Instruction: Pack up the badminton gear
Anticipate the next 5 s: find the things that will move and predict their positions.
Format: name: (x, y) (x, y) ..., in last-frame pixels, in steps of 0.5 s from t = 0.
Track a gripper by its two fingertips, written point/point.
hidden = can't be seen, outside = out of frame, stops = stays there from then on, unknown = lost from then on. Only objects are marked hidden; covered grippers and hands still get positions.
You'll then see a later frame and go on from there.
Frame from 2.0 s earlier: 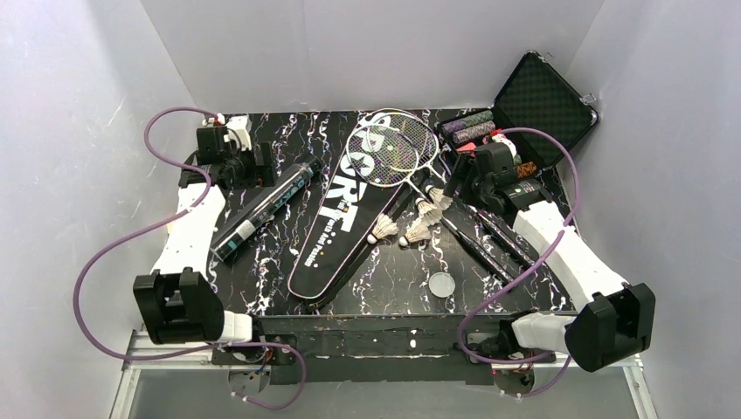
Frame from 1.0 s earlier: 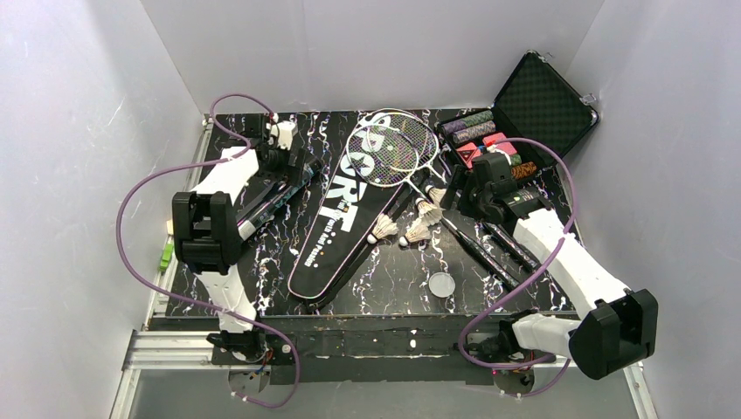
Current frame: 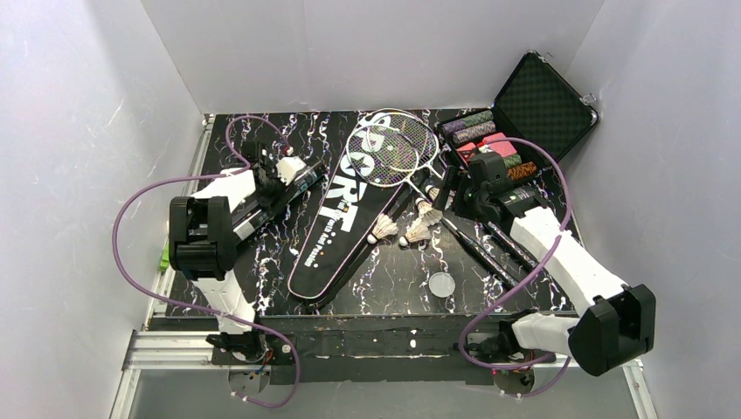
black shuttlecock tube: (270, 208) (276, 220) (288, 234) (298, 254) (302, 261) (303, 261) (303, 256) stops
white shuttlecock: (383, 229) (383, 229) (383, 229) (383, 230) (388, 219) (389, 218) (387, 227) (367, 229) stops
left gripper: (269, 193)/(284, 209) (276, 206)/(290, 224) (288, 221)/(300, 241) (301, 239)/(310, 263) (304, 247)/(312, 271) (306, 247)/(313, 272) (307, 242)/(314, 266) stops
right gripper: (434, 207)/(453, 213) (415, 202)/(433, 210) (395, 208)/(410, 216) (388, 216)/(399, 224) (389, 209)/(400, 216) (391, 209)/(399, 216) (393, 218)/(395, 227) (368, 220)/(373, 229) (358, 220)/(366, 236) (376, 218)/(391, 235) (374, 221)/(388, 235)

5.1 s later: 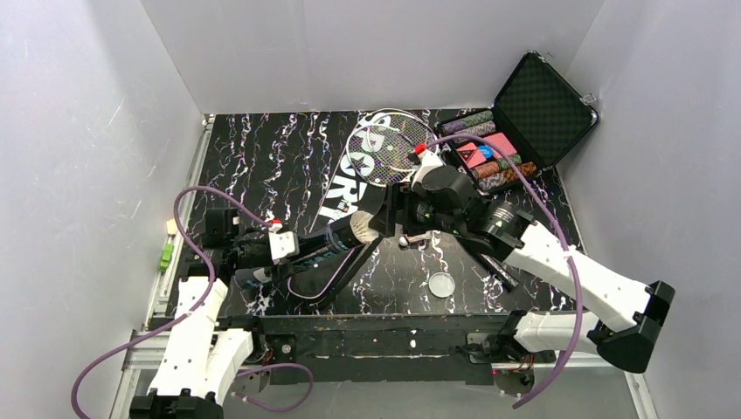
black shuttlecock tube: (303, 253) (303, 251) (304, 256) (306, 268) (306, 280) (306, 279) (306, 273) stops
white shuttlecock: (416, 234) (416, 234) (416, 234) (416, 234) (416, 235) (418, 238) (418, 237) (408, 236) (385, 243) (373, 249) (374, 250)
left gripper: (303, 240)/(311, 264) (300, 238)/(309, 263) (301, 243)/(310, 267) (305, 255)/(310, 280) (307, 267)/(308, 293) (307, 265)/(310, 291) (308, 258)/(314, 283) stops
right gripper: (370, 222)/(383, 236) (359, 214)/(367, 237) (380, 210)/(390, 227) (427, 202)/(443, 212) (419, 217)/(434, 226) (418, 230)/(429, 235) (421, 231)/(427, 237) (415, 230)/(419, 237) (390, 236)/(393, 242) (376, 239)/(381, 245) (371, 238)/(385, 246)

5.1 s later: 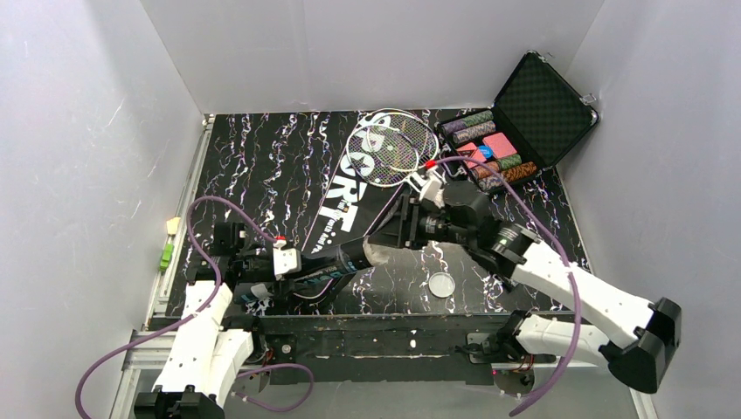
white shuttlecock: hidden hidden hidden hidden hidden (426, 214) (425, 213) (423, 210) (427, 207) (406, 234) (390, 249)
right gripper: (369, 237)/(386, 247) (384, 233)/(398, 243) (377, 243)/(387, 251) (370, 245)/(381, 251) (380, 232)/(395, 240) (415, 211)/(429, 224) (419, 207)/(429, 220) (420, 205)/(427, 215) (424, 205)/(431, 212) (410, 236)/(414, 243) (397, 252)/(400, 259)

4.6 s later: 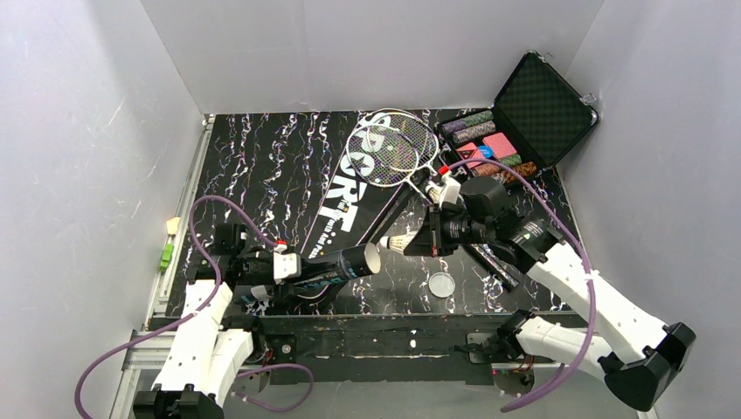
white shuttlecock: (398, 243) (388, 251) (379, 257) (374, 260) (374, 260) (374, 259) (372, 256) (370, 255) hidden hidden hidden
right gripper: (405, 247)/(408, 253) (395, 254)/(397, 261) (381, 259)/(386, 268) (371, 258)/(379, 271) (376, 254)/(382, 267) (380, 251)/(385, 263) (371, 249)/(377, 262) (379, 232)/(391, 245) (411, 199)/(431, 213) (430, 191)/(444, 204) (445, 186)/(453, 196)

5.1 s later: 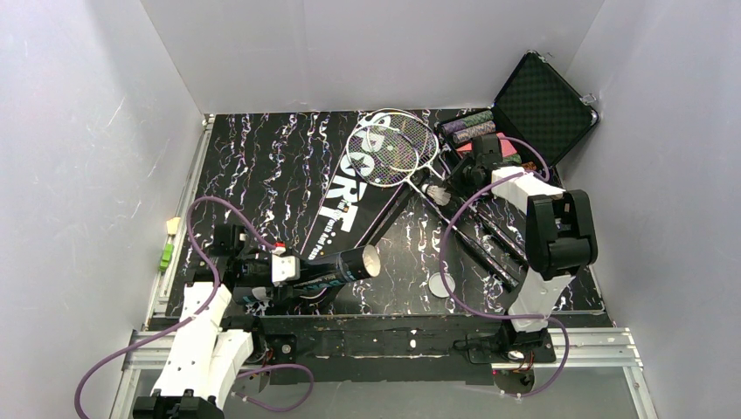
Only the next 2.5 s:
white shuttlecock: (438, 194) (439, 203) (419, 239) (404, 258) (389, 256) (380, 259)
right gripper: (446, 185)/(453, 194) (446, 194)/(452, 202) (425, 230)/(429, 236) (409, 248)/(412, 254) (393, 246)/(396, 252) (381, 249)/(384, 255)

